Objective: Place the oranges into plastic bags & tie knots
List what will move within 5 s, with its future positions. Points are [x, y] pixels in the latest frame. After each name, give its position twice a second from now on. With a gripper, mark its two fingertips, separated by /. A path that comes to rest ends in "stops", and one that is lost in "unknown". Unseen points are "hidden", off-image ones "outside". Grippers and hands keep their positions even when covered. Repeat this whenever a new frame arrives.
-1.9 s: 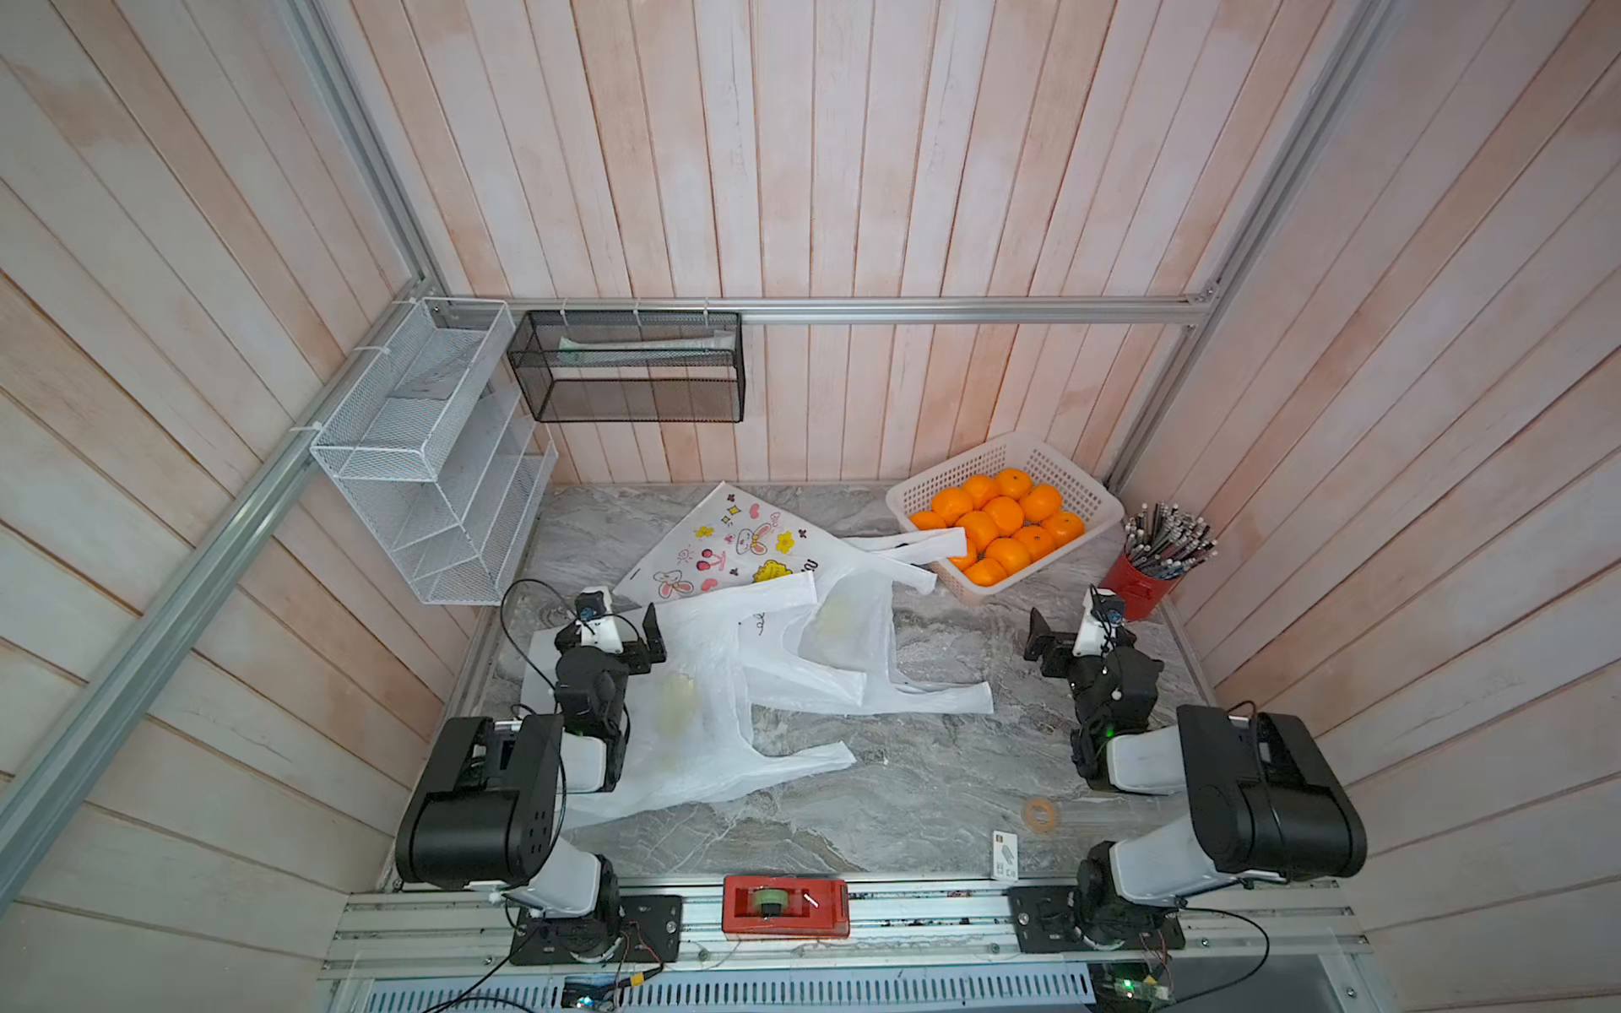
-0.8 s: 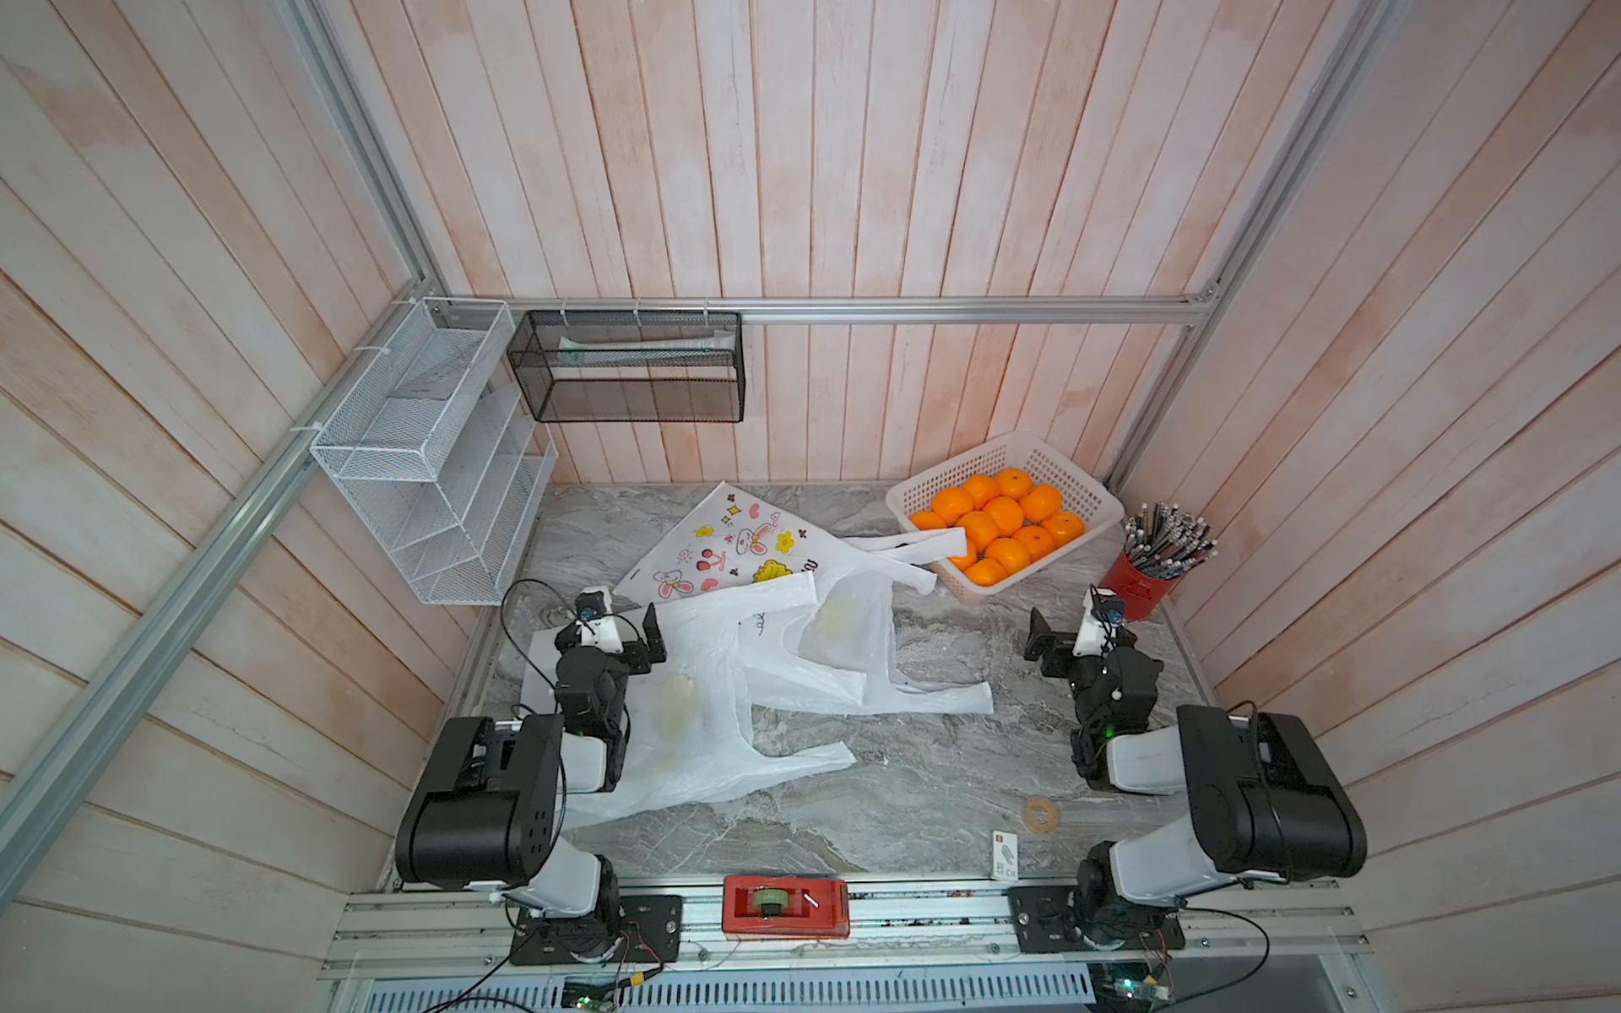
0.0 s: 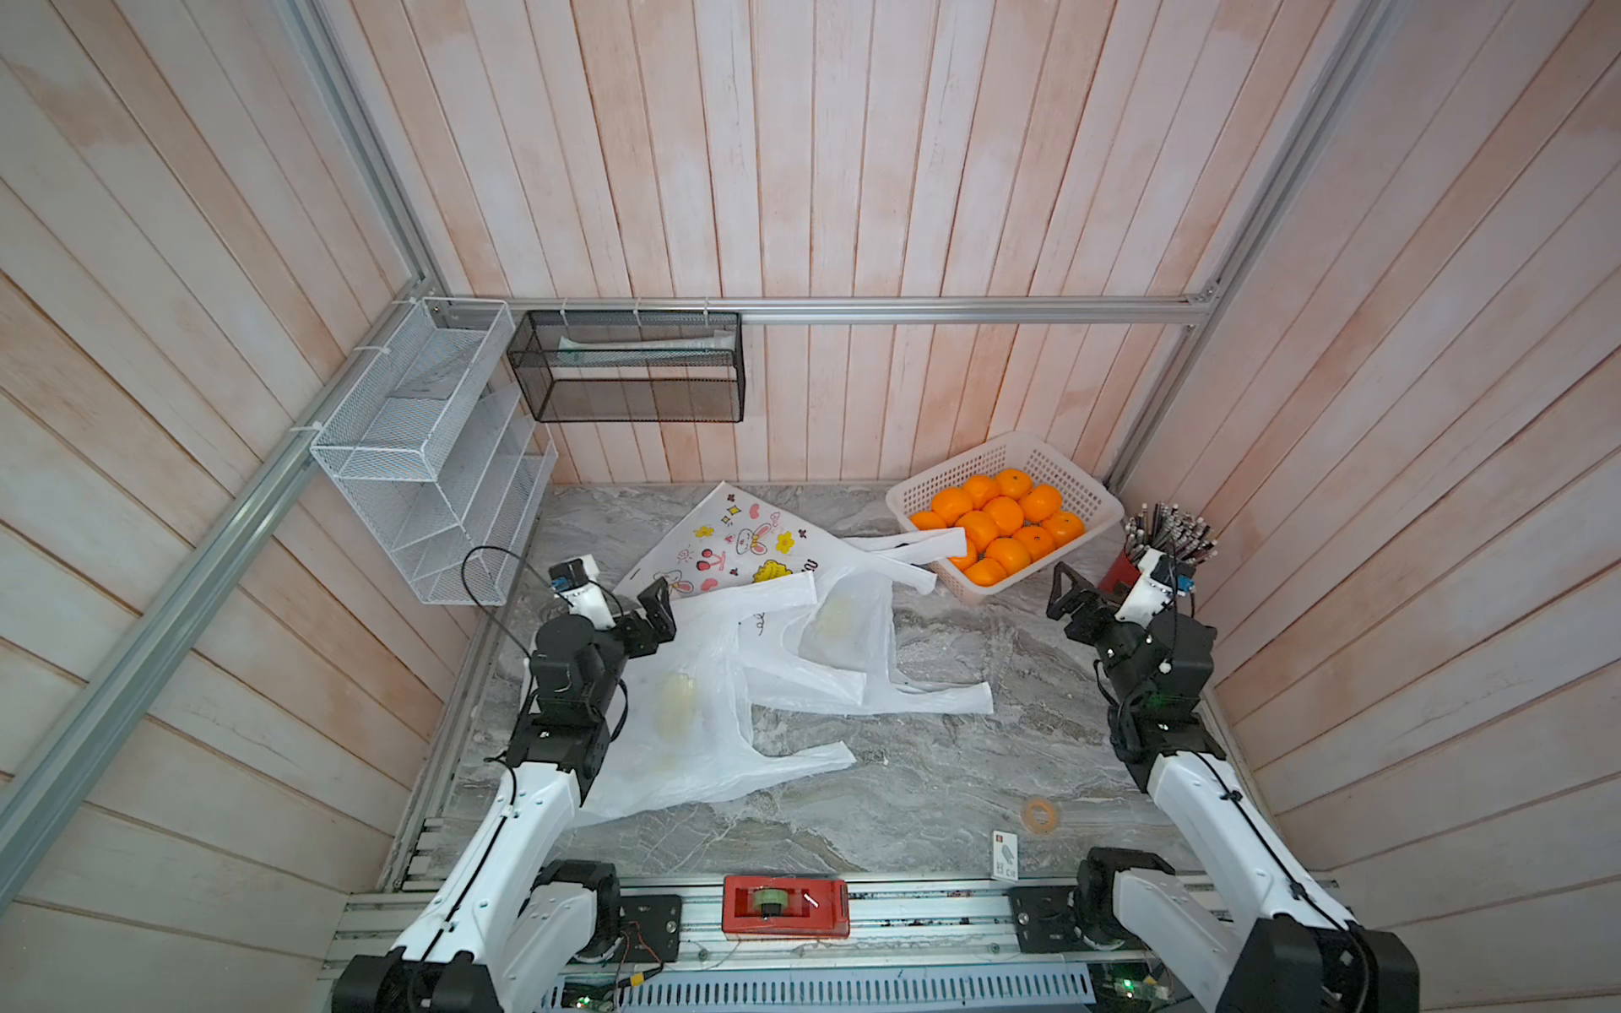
white plastic bag with cartoon print: [674, 704] [674, 704] [674, 704] [670, 700] [671, 693] [699, 656] [725, 597] stops
white plastic bag: [841, 631] [841, 631] [841, 631] [841, 631] [841, 631] [841, 631] [841, 631] [841, 633] [845, 654] [849, 677] [851, 686]
white plastic basket: [1003, 517] [1003, 517] [1003, 517] [1003, 517] [1003, 517] [1003, 517] [1003, 517] [1005, 517] [1001, 533] [997, 550] [995, 557]
orange: [952, 504] [952, 504] [952, 504] [952, 504] [952, 504] [952, 504] [952, 504] [955, 504] [952, 526] [949, 550] [947, 560]
orange: [978, 529] [978, 529] [978, 529] [978, 529] [978, 529] [978, 529] [978, 529] [978, 527] [980, 547] [982, 569] [983, 577]
orange: [1003, 514] [1003, 514] [1003, 514] [1003, 514] [1003, 514] [1003, 514] [1003, 514] [1005, 512] [999, 526] [993, 541] [990, 547]
orange: [1006, 555] [1006, 555] [1006, 555] [1006, 555] [1006, 555] [1006, 555] [1006, 555] [1006, 555] [1015, 570] [1024, 586] [1028, 593]
robot's left gripper: [607, 596]/[664, 583] [703, 708]/[753, 699] [695, 714]/[737, 707] [709, 702]/[718, 700] [700, 676]/[700, 676] [698, 627]/[698, 627] [708, 570]/[708, 570] stops
robot's right gripper: [1061, 566]/[1116, 586] [1043, 572]/[1084, 600] [1047, 577]/[1090, 605] [1046, 579]/[1090, 607] [1041, 586]/[1086, 613] [1026, 565]/[1073, 587] [971, 540]/[1011, 560] [958, 547]/[1000, 563] [986, 600]/[1031, 621] [997, 572]/[1044, 591] [985, 534]/[1027, 548]

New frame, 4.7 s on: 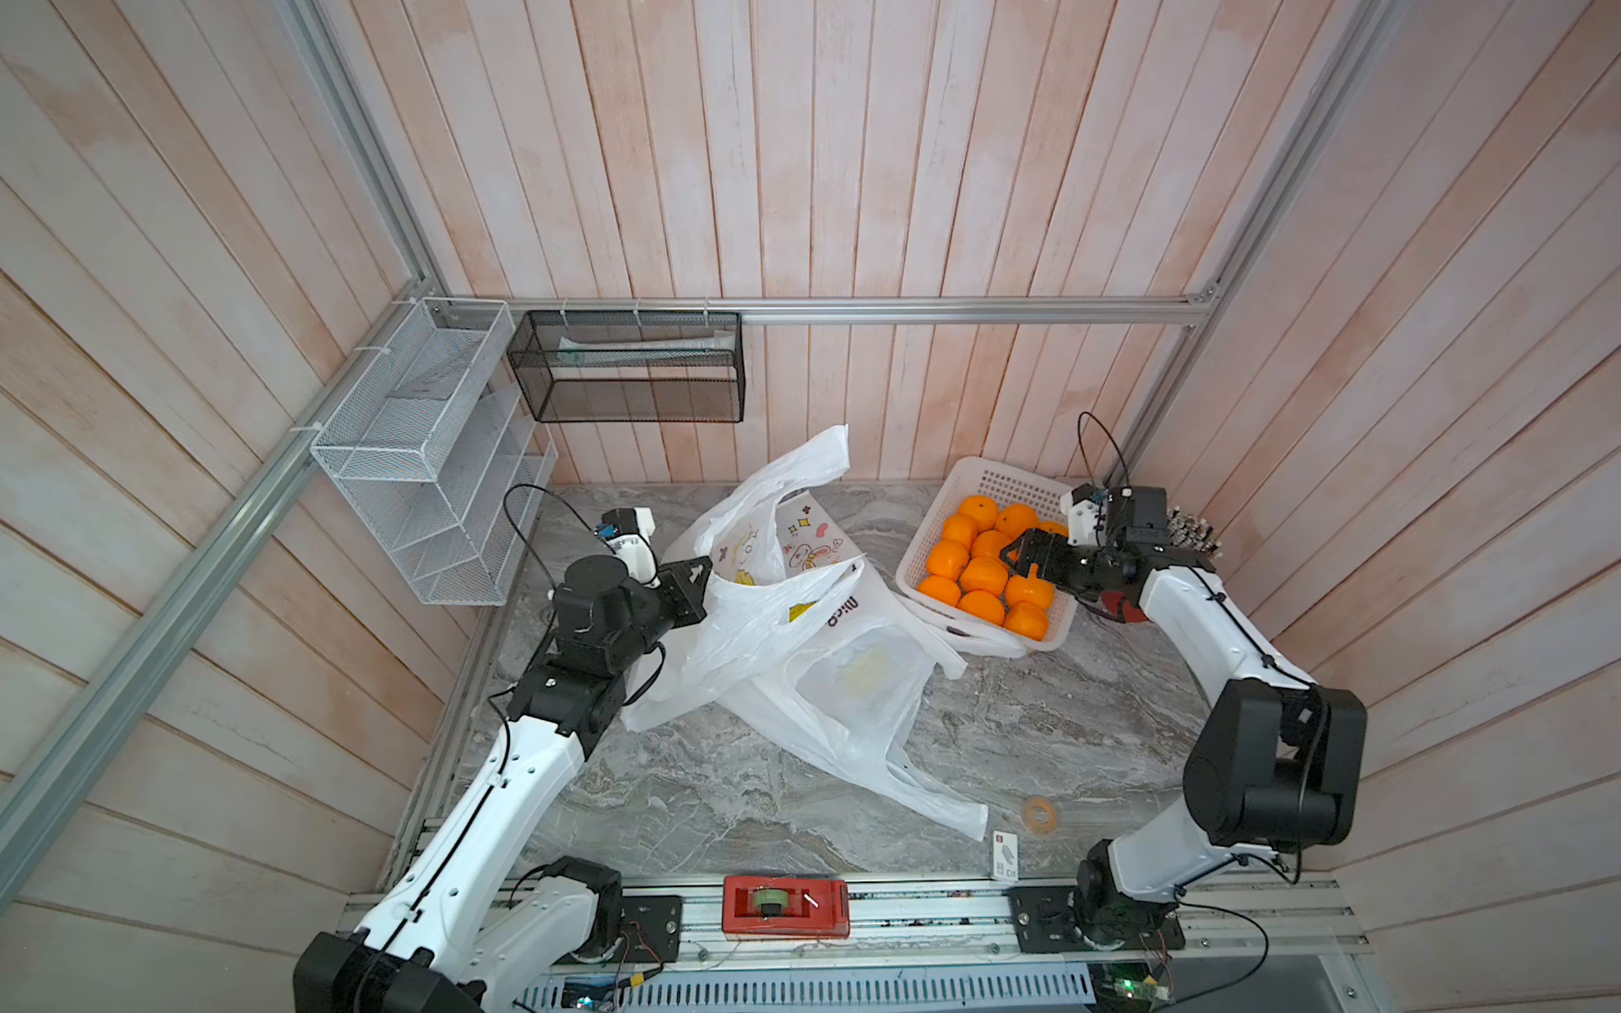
white plastic bag with cartoon print: [729, 598] [729, 599] [729, 601] [729, 602] [733, 604] [743, 609] [758, 603] stops
orange: [947, 560] [947, 560] [947, 560] [947, 560] [950, 561] [950, 541] [860, 527] [783, 517] hidden hidden hidden
robot's left gripper: [710, 562]/[710, 562] [712, 565]/[712, 565] [711, 567]/[711, 567] [711, 568]/[711, 568] [711, 569]/[711, 569] [730, 570]/[730, 570] [744, 563]/[744, 563] stops
robot's right gripper: [1002, 555]/[1048, 573] [957, 538]/[998, 550] [926, 547]/[964, 552] [929, 551]/[969, 553] [939, 559]/[966, 559] [951, 516]/[978, 520] [851, 502]/[872, 502] [760, 518]/[779, 515] [745, 532]/[780, 527] [761, 513]/[787, 507] [894, 489]/[926, 490]

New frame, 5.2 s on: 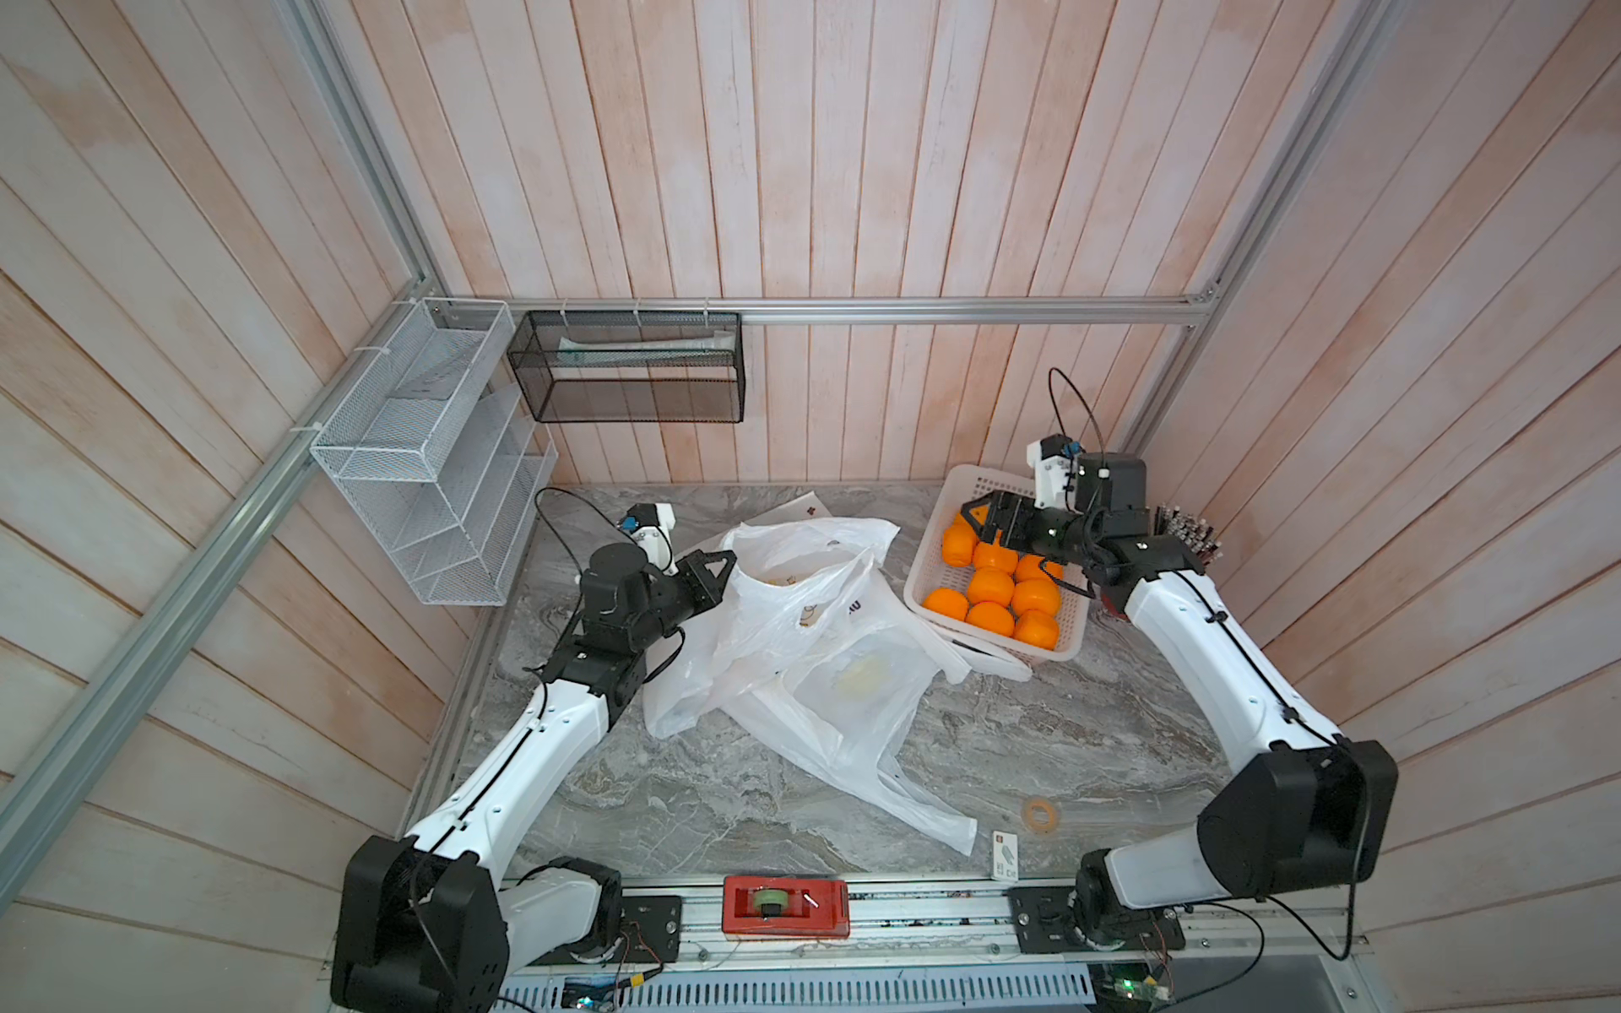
orange: [990, 588] [990, 588] [990, 588] [994, 573] [974, 548] [858, 509] [786, 567] [803, 609] stops
robot's right gripper: [963, 509]/[1004, 519] [980, 566]/[1031, 575] [963, 574]/[1013, 578] [967, 591]/[1002, 593] [968, 523]/[1005, 527] [821, 490]/[850, 483] [755, 555]/[784, 548] [744, 565]/[781, 557] [752, 542]/[778, 536] [860, 503]/[893, 501] [978, 533]/[1032, 534]

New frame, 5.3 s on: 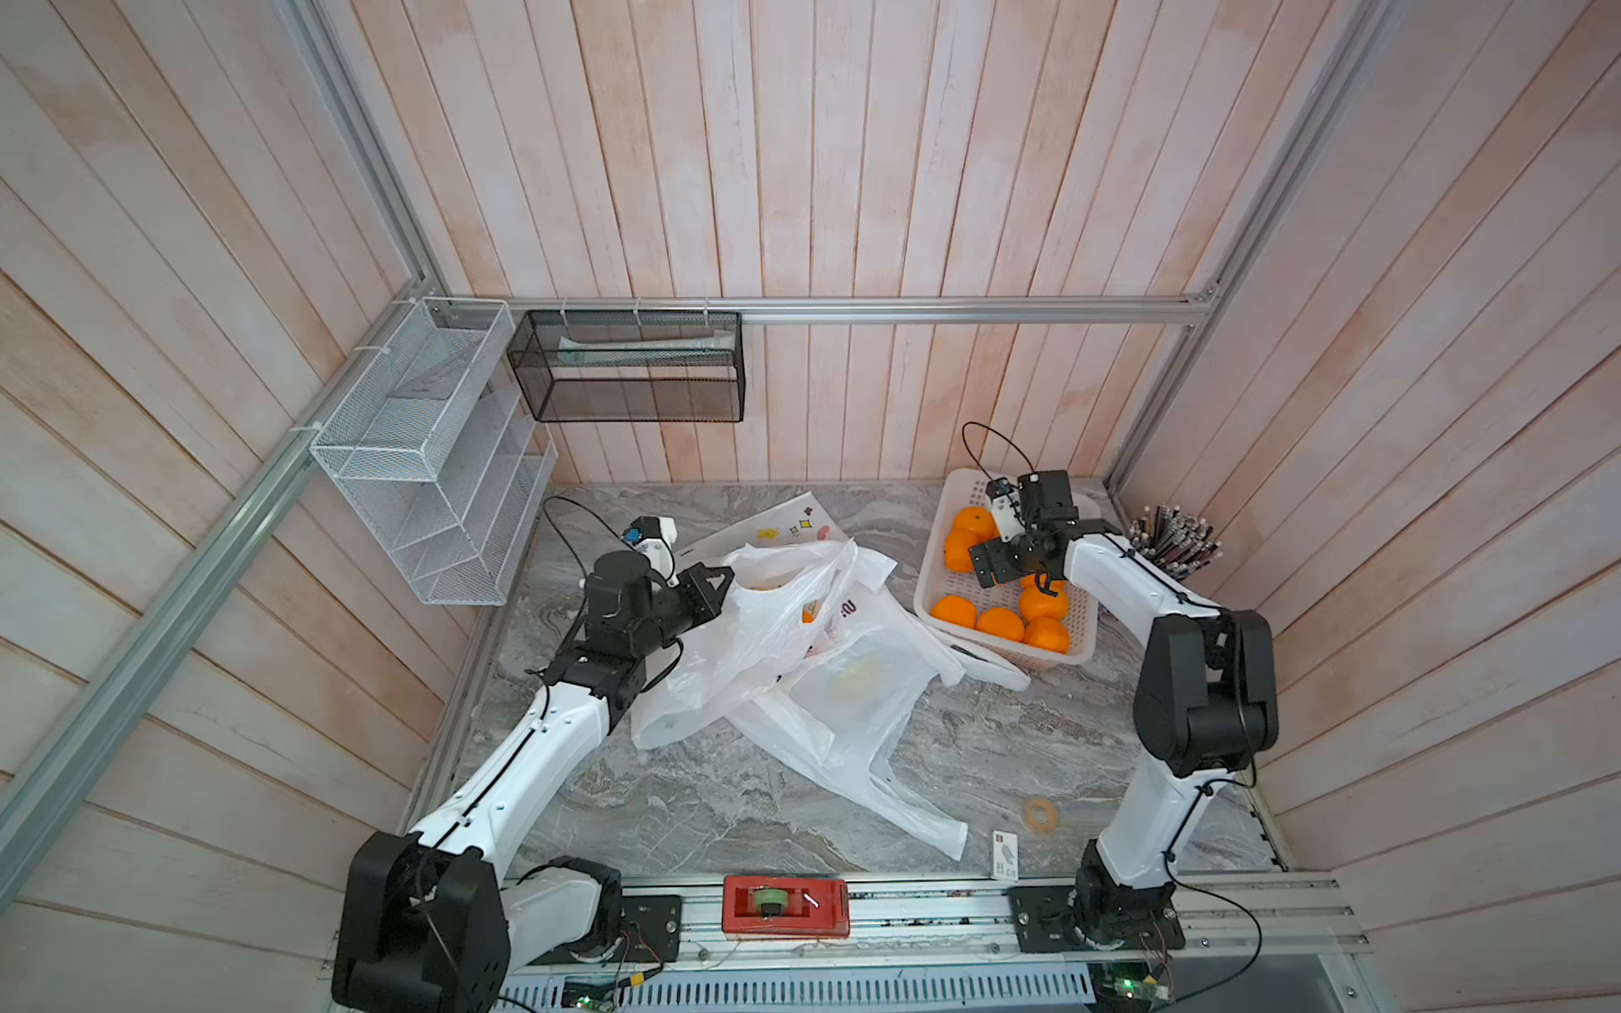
orange: [998, 562] [998, 562] [995, 560] [1006, 543] [980, 501] [810, 529] [780, 575] [758, 588] stops
robot's right gripper: [977, 566]/[1030, 548] [975, 577]/[1020, 547] [977, 577]/[1015, 549] [989, 561]/[1021, 543] [950, 505]/[984, 493] [784, 543]/[807, 520] [756, 588]/[778, 571] [729, 594]/[754, 578] [724, 601]/[755, 581] [741, 594]/[762, 580] [786, 548]/[813, 526]

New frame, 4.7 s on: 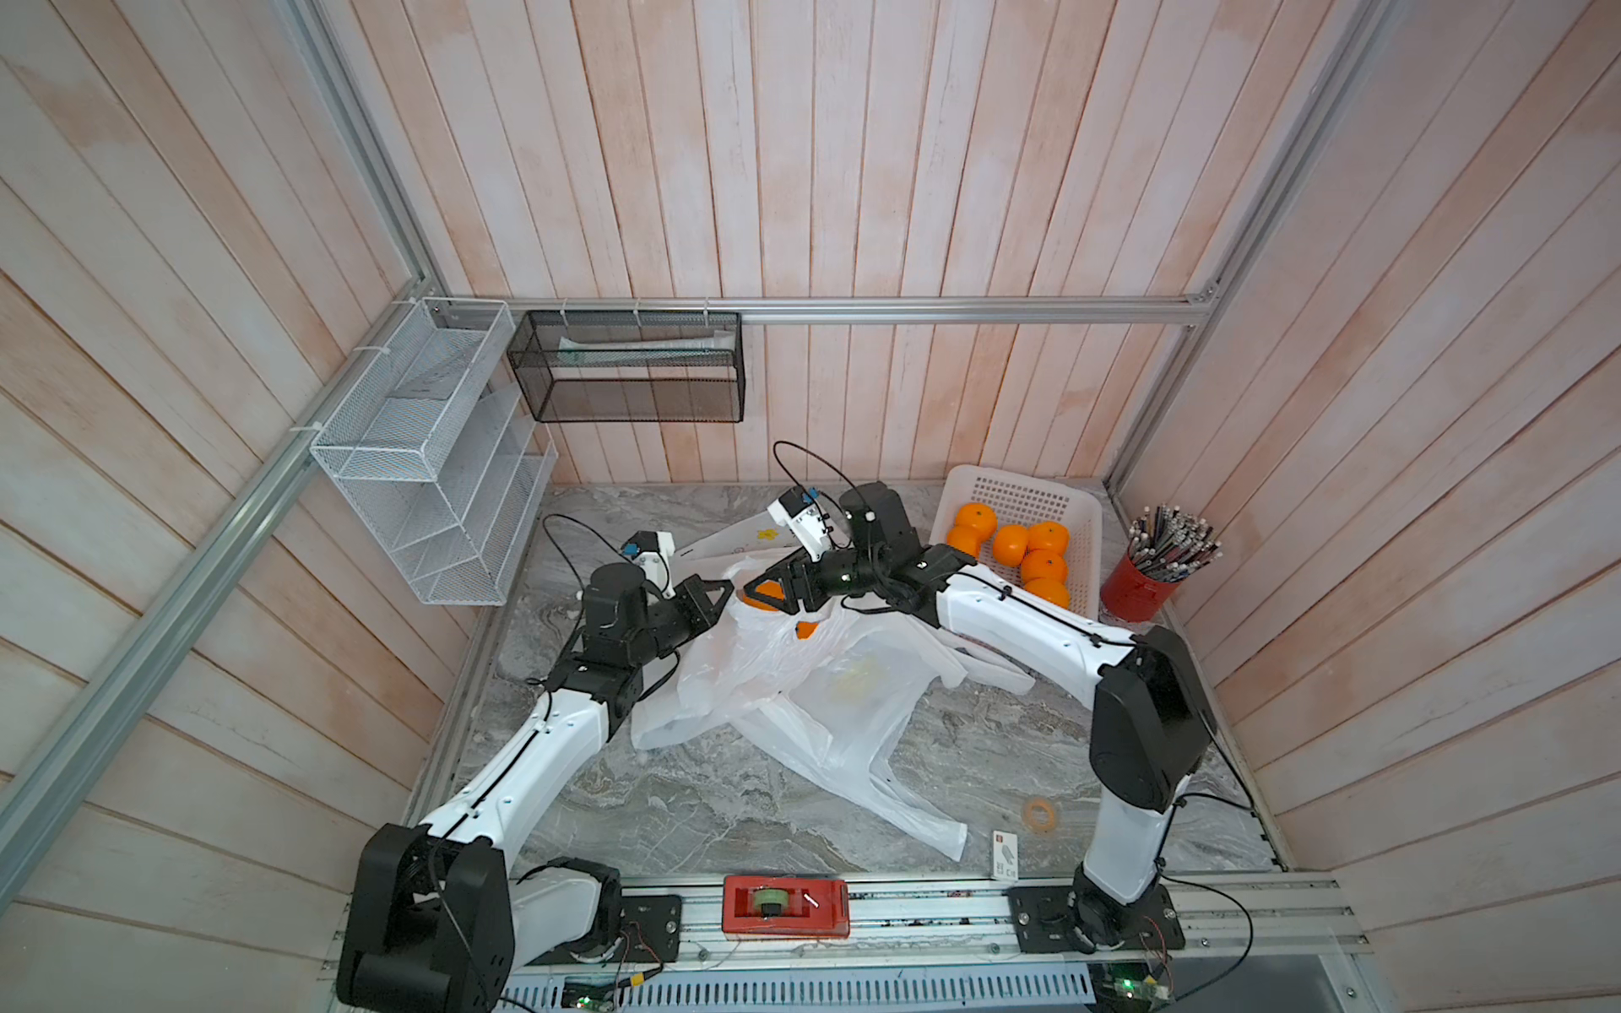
orange: [1044, 598] [1044, 598] [1044, 598] [1042, 598] [1041, 598] [1043, 596] [969, 592] [875, 589] [781, 586] [761, 588] [759, 592]
robot's right gripper: [745, 590]/[766, 574] [867, 511]/[903, 497] [986, 564]/[1044, 563] [1011, 597]/[1070, 600] [1016, 592]/[1073, 595] [1020, 595]/[1061, 598] [1000, 524]/[1042, 529] [810, 552]/[841, 539] [751, 589]/[781, 577] [705, 597]/[742, 580] [720, 598]/[755, 583]

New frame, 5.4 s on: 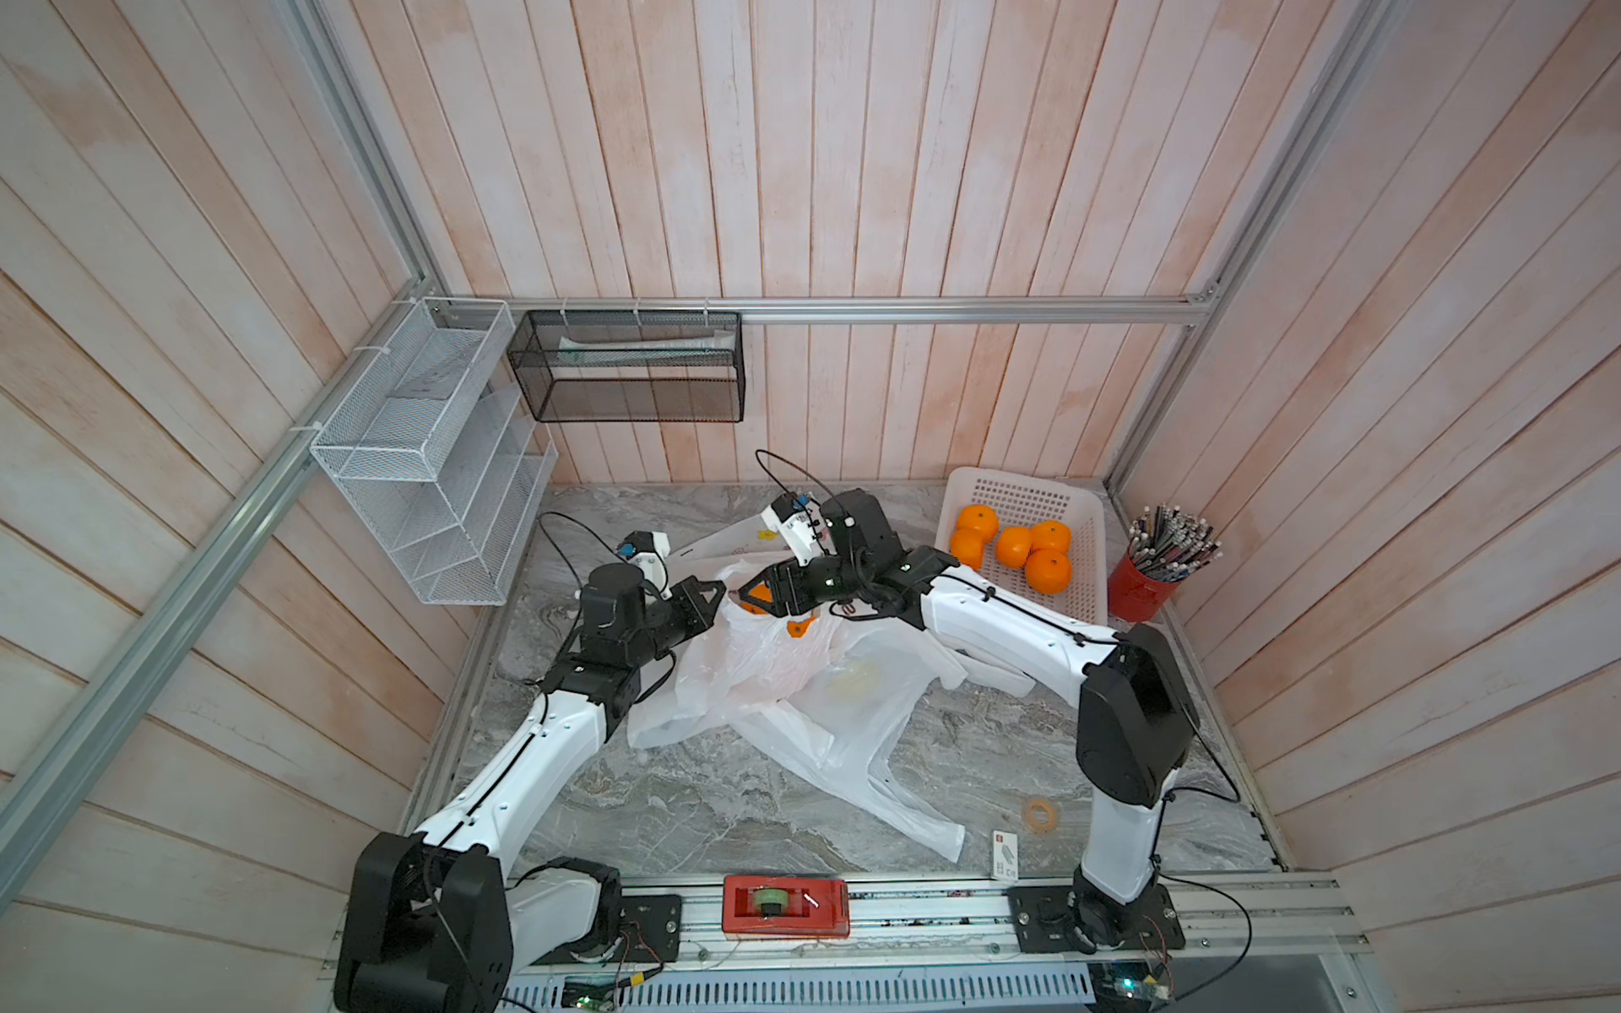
white plastic bag with cartoon print: [745, 643] [749, 643] [756, 643] [757, 643] [757, 641] [755, 637] [752, 633] [752, 631] [760, 626] [793, 591] [821, 560]
orange: [757, 595] [763, 598] [769, 600] [770, 600] [790, 610] [788, 604] [781, 596] [788, 598] [795, 591] hidden hidden
robot's left gripper: [724, 587]/[724, 587] [732, 590]/[732, 590] [742, 589]/[742, 589] [746, 591]/[746, 591] [757, 563]/[786, 571] [836, 594]/[886, 626] [836, 603]/[890, 640] [843, 614]/[872, 634] [852, 616]/[852, 616] [710, 464]/[710, 464] [733, 439]/[733, 439]
robot's right gripper: [740, 594]/[764, 583] [783, 556]/[816, 540] [886, 573]/[921, 579] [877, 566]/[889, 570] [883, 558]/[884, 558] [885, 558]/[885, 558] [885, 557]/[886, 558] [887, 559]/[887, 559] [881, 549]/[882, 549] [879, 442]/[880, 442] [966, 394]/[966, 394]

